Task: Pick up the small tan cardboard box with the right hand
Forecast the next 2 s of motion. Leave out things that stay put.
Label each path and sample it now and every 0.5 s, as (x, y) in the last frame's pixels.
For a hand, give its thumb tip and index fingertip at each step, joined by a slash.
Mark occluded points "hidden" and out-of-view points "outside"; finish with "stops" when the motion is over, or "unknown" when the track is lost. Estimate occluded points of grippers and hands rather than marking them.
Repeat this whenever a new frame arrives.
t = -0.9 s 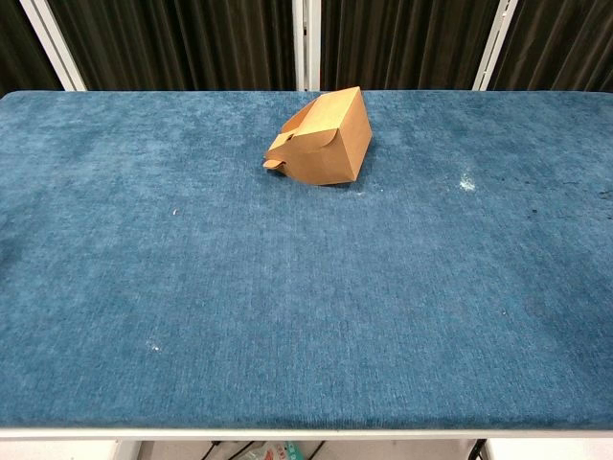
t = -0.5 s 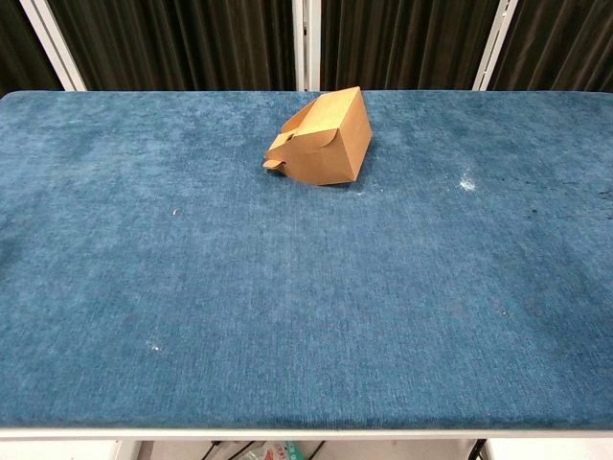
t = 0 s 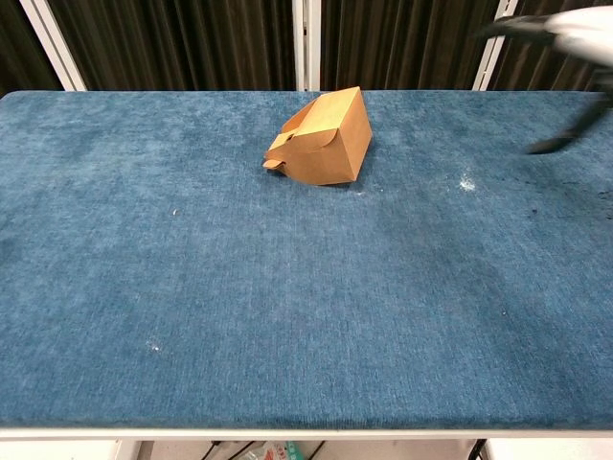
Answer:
small tan cardboard box: (325, 141) (325, 141) (307, 137) (283, 122) (240, 79)
right robot hand: (530, 149)/(476, 34) (412, 164)/(360, 80) (352, 168)/(302, 89) (312, 156)/(266, 90) (276, 120)/(224, 38)

